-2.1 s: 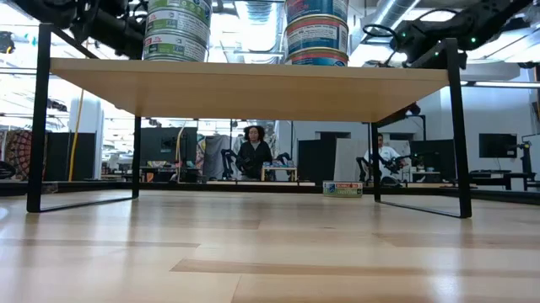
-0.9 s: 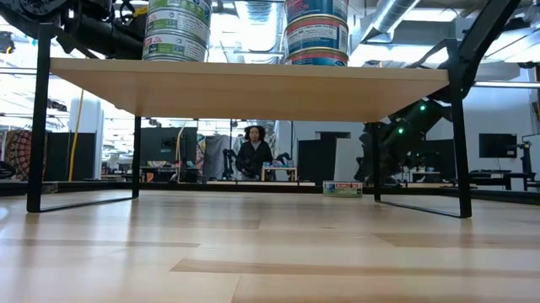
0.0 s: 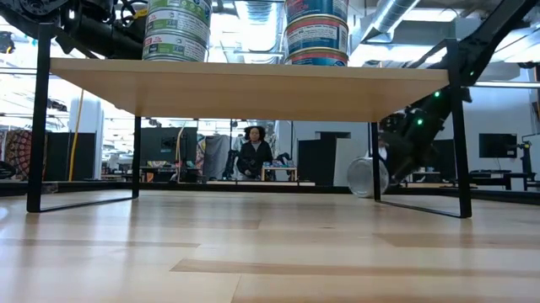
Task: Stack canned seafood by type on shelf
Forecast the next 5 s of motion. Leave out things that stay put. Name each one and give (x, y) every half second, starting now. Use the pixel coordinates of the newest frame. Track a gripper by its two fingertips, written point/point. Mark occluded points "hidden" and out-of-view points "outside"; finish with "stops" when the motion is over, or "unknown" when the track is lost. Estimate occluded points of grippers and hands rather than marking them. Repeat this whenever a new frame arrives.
green-labeled tuna can: (368, 177) (363, 178) (363, 178) (364, 178) (364, 178) (364, 178) (381, 48) hidden hidden hidden hidden
robot's left gripper: (178, 72)/(191, 69) (178, 71)/(191, 68) (178, 72)/(191, 68) (178, 73)/(191, 69) (178, 73)/(191, 69) (178, 74)/(190, 71) (175, 43)/(183, 35) outside outside outside outside
robot's right gripper: (381, 180)/(394, 182) (380, 169)/(391, 170) (371, 147)/(382, 148) (356, 157)/(367, 160) (358, 167)/(369, 168) (356, 180)/(363, 179) (364, 128)/(368, 128) (356, 29)/(360, 28) outside outside outside

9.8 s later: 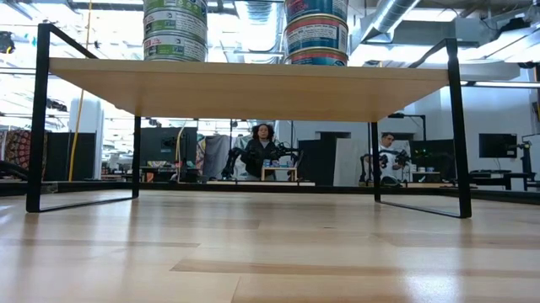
robot's left gripper: outside outside outside outside outside outside outside outside outside outside (94, 17)/outside
robot's right gripper: outside outside outside outside outside outside outside outside outside outside/(427, 27) (442, 6)/(431, 33)

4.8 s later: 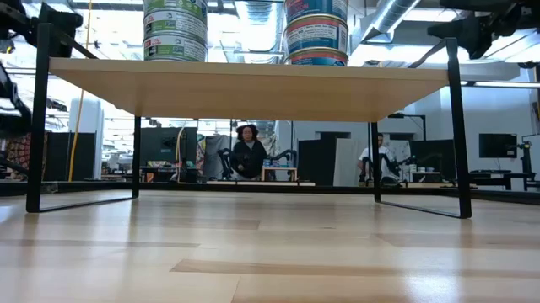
robot's left gripper: (85, 12)/outside (101, 20)/outside (125, 34)/(90, 2) (140, 59)/(114, 32) (143, 68)/(120, 46) (146, 79)/(131, 60) stops
robot's right gripper: (440, 2)/(428, 30) (449, 5)/(437, 32) (441, 11)/(431, 35) (431, 24)/(425, 46) (421, 49)/(414, 69) (419, 57)/(413, 76) (418, 66)/(413, 87) (418, 78)/(413, 97) stops

